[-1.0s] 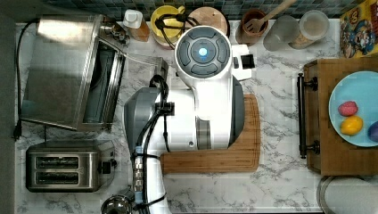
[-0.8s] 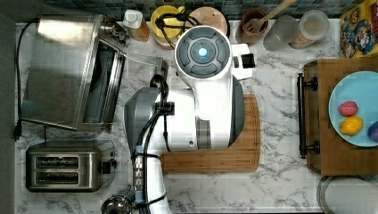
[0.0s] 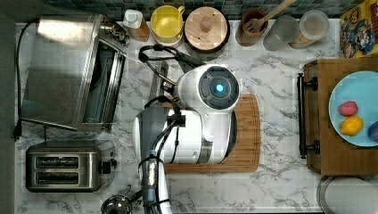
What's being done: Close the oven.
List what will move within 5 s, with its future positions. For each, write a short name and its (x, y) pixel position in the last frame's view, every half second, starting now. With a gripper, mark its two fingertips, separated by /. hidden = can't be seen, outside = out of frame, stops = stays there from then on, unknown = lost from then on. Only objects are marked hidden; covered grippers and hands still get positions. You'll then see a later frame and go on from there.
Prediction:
glass toaster oven door: (136, 95) (136, 95) (136, 95) (136, 95) (136, 95) (136, 95) (136, 95) (136, 95) (133, 94) (131, 93) (122, 90)
gripper: (184, 93)/(179, 91) (182, 105)/(177, 103) (179, 102)/(174, 101) (173, 103)/(169, 102) (170, 108)/(166, 107) (167, 104)/(163, 103) (165, 101)/(161, 100) (163, 101)/(160, 100) (162, 101)/(158, 99) (152, 98)/(148, 96) (136, 91)/(131, 89)

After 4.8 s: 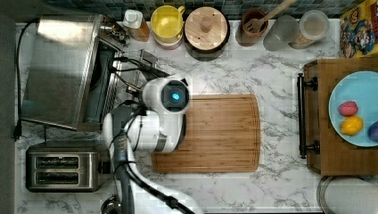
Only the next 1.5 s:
glass toaster oven door: (128, 92) (113, 88) (104, 86) (103, 85)
gripper: (145, 94)/(139, 92) (121, 86)/(115, 85) (98, 76)/(92, 75) (88, 73)/(83, 71)

